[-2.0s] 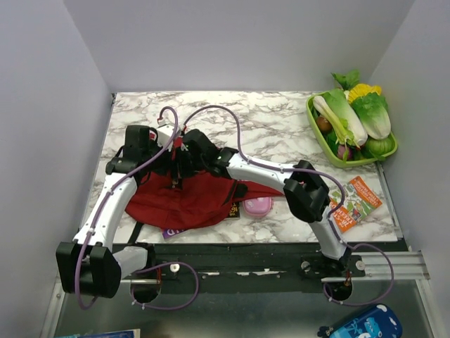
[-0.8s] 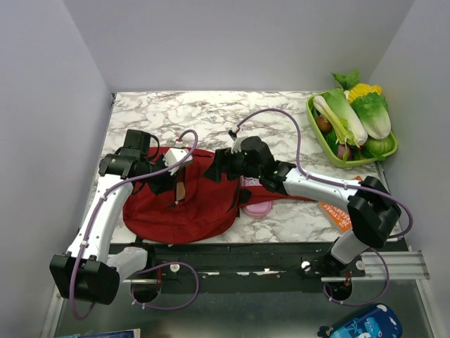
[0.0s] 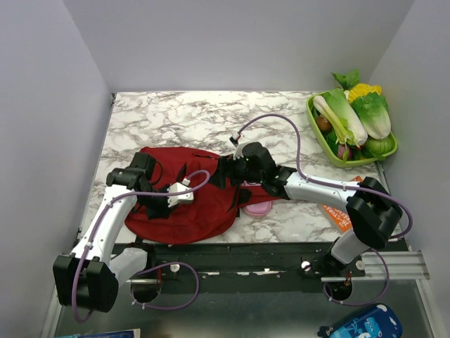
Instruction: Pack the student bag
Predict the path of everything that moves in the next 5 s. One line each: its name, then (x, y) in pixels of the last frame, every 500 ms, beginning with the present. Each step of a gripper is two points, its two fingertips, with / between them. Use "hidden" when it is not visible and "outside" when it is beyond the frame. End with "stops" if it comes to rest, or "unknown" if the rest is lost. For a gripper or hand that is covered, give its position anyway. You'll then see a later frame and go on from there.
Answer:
red backpack: (186, 195) (186, 195) (186, 195) (186, 195) (186, 195) (186, 195) (185, 194) (189, 186) (196, 183) (200, 185) (200, 186)
robot's left gripper: (168, 213)/(168, 216) (170, 204)/(170, 206) (169, 211)/(169, 211) (168, 200)/(168, 206) (169, 199)/(169, 205) (168, 201)/(168, 201) (171, 190)/(171, 190) (186, 183)/(186, 183) (199, 162)/(199, 162) (199, 171)/(199, 171) (199, 174)/(199, 174)
robot's right gripper: (209, 181)/(222, 175) (210, 180)/(222, 175) (212, 180)/(222, 176) (212, 180)/(223, 175) (214, 182)/(223, 178) (213, 181)/(222, 178) (209, 192)/(218, 185) (200, 205)/(210, 193) (205, 198)/(218, 187) (198, 194)/(211, 185) (203, 192)/(208, 188)

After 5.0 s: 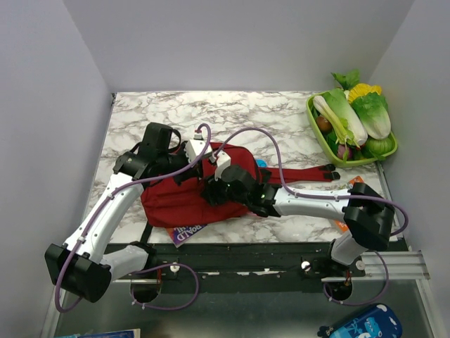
red backpack: (200, 185) (202, 190) (202, 191) (204, 192) (205, 196) (206, 199) (207, 200) (203, 198) (198, 151) (198, 159) (201, 172)
robot's left gripper: (199, 173)/(199, 173) (195, 181)/(195, 181) (199, 174)/(199, 174) (198, 165)/(198, 165) (192, 153)/(192, 153) (177, 131)/(190, 142) (137, 186)/(156, 195) (147, 201)/(148, 201) (148, 122)/(148, 122) (177, 110)/(177, 110) (177, 109)/(195, 122)
robot's right gripper: (201, 193)/(209, 187) (206, 204)/(206, 204) (208, 205)/(208, 205) (212, 203)/(212, 203) (215, 215)/(215, 215) (215, 202)/(227, 191) (233, 161)/(253, 152) (245, 170)/(249, 168) (244, 150)/(244, 150) (223, 184)/(223, 184) (231, 169)/(241, 165)

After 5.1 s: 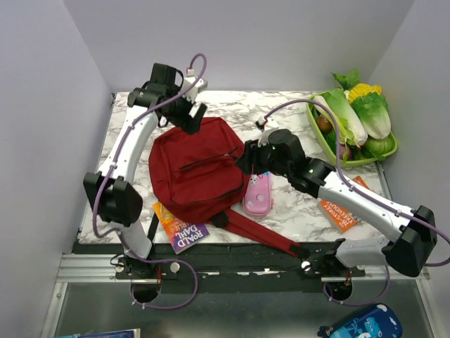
robot's left gripper: (180, 117)/(198, 130) (212, 177)/(220, 193) (209, 192)/(215, 211) (196, 157)/(210, 174) (203, 170)/(215, 187) (209, 195)/(217, 214) (208, 198)/(214, 217) (207, 199)/(213, 217) (207, 194)/(213, 213) (208, 192)/(215, 209) (208, 164)/(214, 179)
robot's right gripper: (236, 163)/(247, 159) (248, 188)/(253, 186) (250, 153)/(257, 152) (240, 159)/(249, 155) (235, 160)/(243, 157) (233, 161)/(239, 158) (235, 163)/(237, 162) (240, 164)/(240, 164) (245, 180)/(245, 180) (248, 181)/(249, 181) (250, 166)/(259, 163)

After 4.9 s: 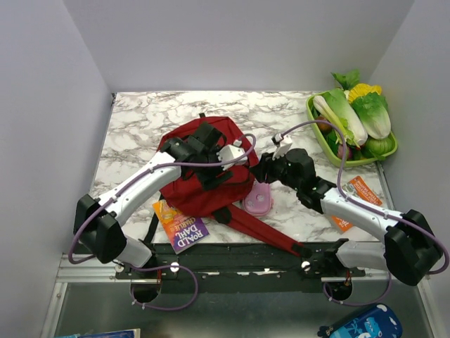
robot's left gripper: (209, 171)/(215, 187) (205, 146)/(212, 170) (231, 135)/(234, 154) (220, 181)/(222, 192) (220, 187)/(222, 200) (220, 186)/(222, 199) (220, 185)/(222, 199) (220, 183)/(222, 197) (220, 181)/(222, 195) (220, 180)/(222, 195) (221, 177)/(224, 192)
robot's right gripper: (250, 168)/(257, 165) (251, 164)/(260, 162) (257, 189)/(261, 188) (253, 149)/(256, 149) (244, 157)/(245, 157) (238, 158)/(246, 157) (243, 160)/(251, 159) (237, 165)/(244, 163) (238, 174)/(243, 172) (234, 179)/(238, 175) (234, 181)/(237, 177)

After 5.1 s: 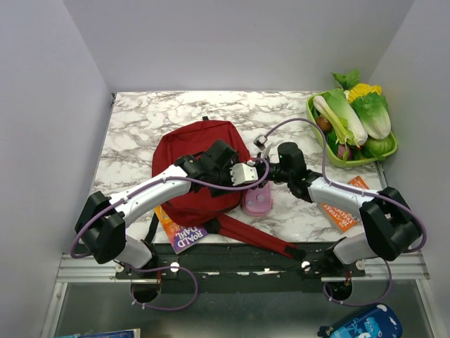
robot's left gripper: (222, 177)/(224, 191) (222, 170)/(225, 185) (225, 141)/(231, 167) (234, 165)/(233, 191) (239, 168)/(237, 188) (243, 172)/(239, 192) (245, 174)/(241, 190) (245, 179)/(242, 188) (244, 181)/(244, 181) (245, 177)/(245, 177) (245, 175)/(245, 175)
robot's right gripper: (236, 182)/(239, 179) (238, 176)/(243, 171) (255, 149)/(265, 147) (256, 150)/(266, 151) (253, 150)/(260, 152) (253, 152)/(260, 153) (252, 152)/(259, 153) (253, 154)/(259, 155) (252, 155)/(258, 156) (243, 159)/(253, 159) (238, 160)/(245, 161)

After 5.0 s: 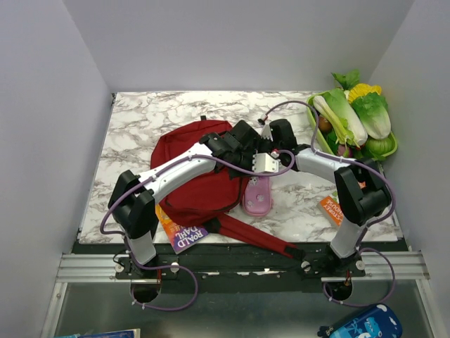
red backpack: (202, 177) (200, 172) (201, 165) (205, 160) stops
pink pencil case: (257, 189) (257, 189) (258, 187) (261, 181) stops
robot's left gripper: (245, 175)/(245, 175) (247, 167)/(247, 167) (239, 178)/(239, 178) (227, 188)/(227, 188) (233, 181)/(233, 181) (232, 181)/(232, 181) (229, 185)/(229, 185) (186, 188)/(186, 188) (166, 182)/(170, 188) (197, 159)/(205, 178) (205, 179)/(211, 196)
robot's right gripper: (238, 160)/(245, 161) (239, 146)/(239, 146) (242, 138)/(242, 138) (246, 132)/(253, 132) (243, 158)/(256, 159) (232, 173)/(246, 177) (237, 178)/(237, 178) (244, 174)/(244, 174) (240, 177)/(248, 178) (241, 179)/(252, 181) (240, 182)/(251, 184)

